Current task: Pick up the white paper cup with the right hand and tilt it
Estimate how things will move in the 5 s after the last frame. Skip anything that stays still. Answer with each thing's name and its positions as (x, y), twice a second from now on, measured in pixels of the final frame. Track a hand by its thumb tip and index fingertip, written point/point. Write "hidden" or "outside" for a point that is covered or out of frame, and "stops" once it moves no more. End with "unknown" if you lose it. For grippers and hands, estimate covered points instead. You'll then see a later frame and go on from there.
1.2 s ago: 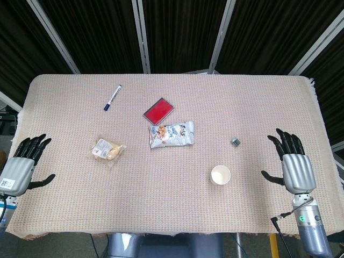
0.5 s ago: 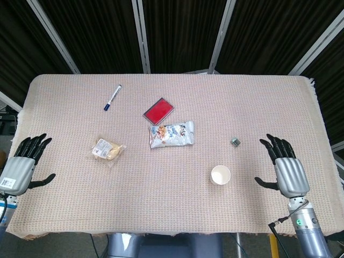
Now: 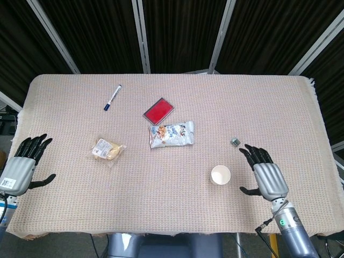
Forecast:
white paper cup: (220, 175) (220, 175) (220, 175) (218, 174) (213, 171) (207, 167) (217, 163) (221, 161) (221, 161) (221, 160) (213, 156)
right robot hand: (240, 188)/(239, 149) (223, 191)/(220, 159) (216, 188)/(214, 162) (216, 183)/(214, 164) (211, 177)/(209, 162) (207, 172)/(207, 158) (221, 169)/(223, 151) (221, 171)/(223, 147) (212, 173)/(213, 153) (212, 169)/(213, 151) (206, 163)/(206, 147)

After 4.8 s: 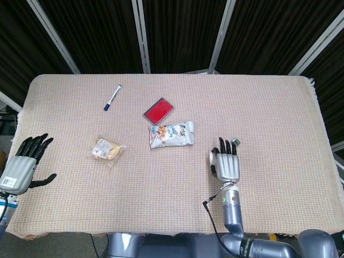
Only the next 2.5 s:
white paper cup: (220, 159) (202, 152) (206, 159) (213, 162) (222, 164) (226, 166)
right robot hand: (212, 166)/(212, 150) (196, 159)/(197, 143) (201, 163)/(205, 150) (208, 166)/(213, 153) (219, 166)/(226, 151) (224, 168)/(233, 148)

